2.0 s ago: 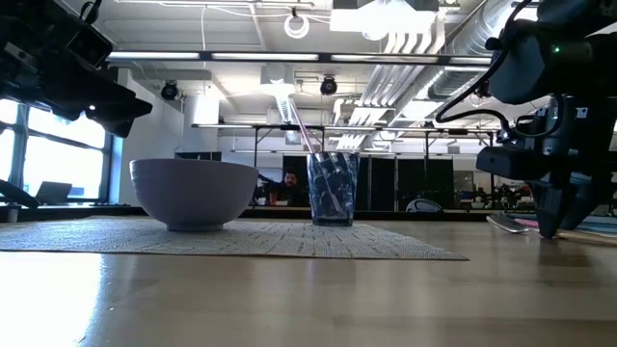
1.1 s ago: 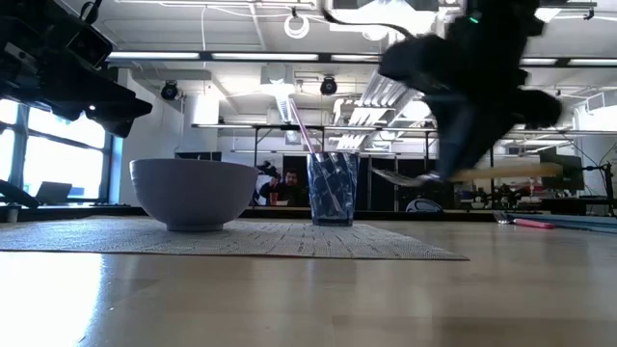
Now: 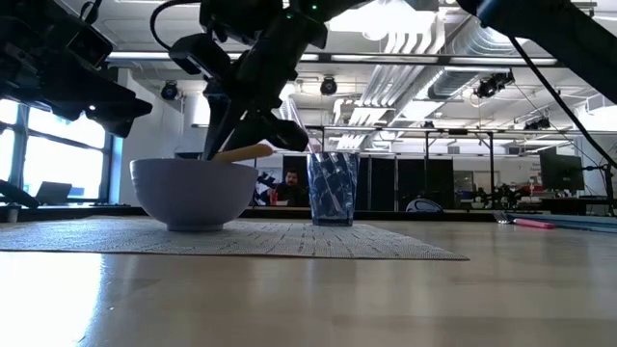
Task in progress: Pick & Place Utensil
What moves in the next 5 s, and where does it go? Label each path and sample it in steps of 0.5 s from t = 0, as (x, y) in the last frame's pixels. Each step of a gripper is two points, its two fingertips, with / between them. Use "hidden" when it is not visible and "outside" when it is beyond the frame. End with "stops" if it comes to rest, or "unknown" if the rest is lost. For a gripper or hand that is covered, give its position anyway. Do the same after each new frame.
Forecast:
wooden-handled spoon: (219, 160) (229, 163) stops
pink-handled fork: (524, 222) (524, 222) (524, 222) (524, 222) (524, 222) (524, 222) (524, 222) (521, 222) (518, 222) (513, 222) (506, 223)
right gripper: (205, 162)/(216, 160) (209, 164)/(225, 161) (297, 166)/(311, 163) (406, 169)/(417, 167) (516, 173)/(523, 170) (521, 184)/(537, 181) (528, 215)/(554, 213) (526, 220)/(547, 218) (524, 225)/(539, 223) (522, 227)/(535, 226) (526, 230)/(543, 228)

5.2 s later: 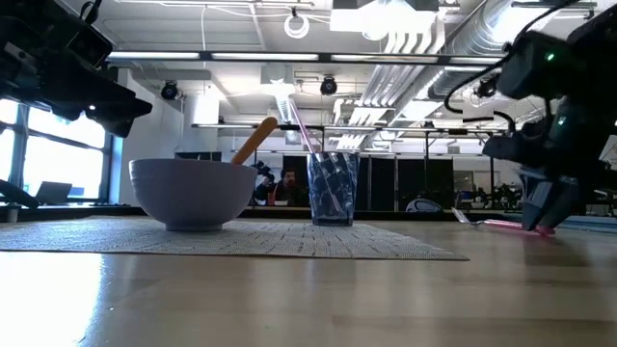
pink-handled fork: (503, 224) (499, 228) (485, 236) (485, 236) (484, 233) (477, 214) (455, 167) (340, 51) (269, 89) (248, 119) (236, 140)
right gripper: (527, 230)/(547, 229) (550, 236)/(565, 232) (528, 238)/(539, 235) (468, 225)/(480, 223) (456, 238)/(467, 235) (452, 221)/(462, 217) (429, 174)/(439, 170) (317, 55)/(327, 58) (252, 88)/(261, 93) (233, 120)/(242, 123) (223, 142)/(231, 143)

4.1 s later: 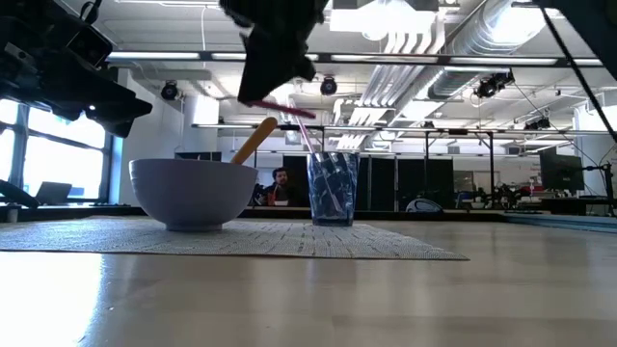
pink-handled fork: (257, 103) (246, 124) (234, 144) (219, 157) (222, 165) (235, 173) stops
right gripper: (242, 102)/(251, 106) (231, 124)/(240, 127) (220, 146)/(229, 148) (208, 160)/(216, 161) (204, 165)/(214, 167) (216, 126)/(229, 132) (252, 101)/(261, 105) (285, 77)/(291, 83) (399, 50)/(408, 51) (484, 32)/(497, 29) (511, 20)/(525, 15)

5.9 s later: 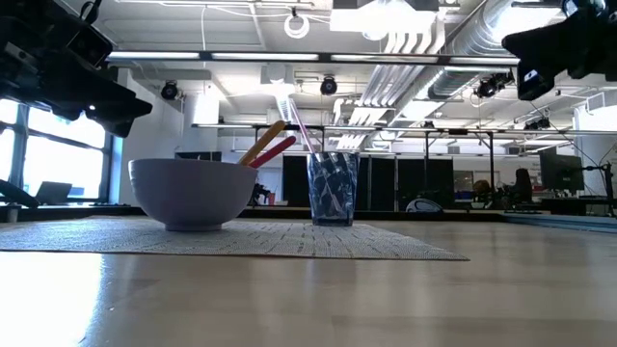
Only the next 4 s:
left gripper: (151, 107)/(135, 94) (151, 107)/(134, 94) (136, 100)/(123, 86) (133, 87)/(125, 72) (159, 84)/(148, 67) (156, 85)/(143, 69) stops
right gripper: (501, 42)/(516, 39) (503, 57)/(516, 54) (503, 66)/(516, 63) stops

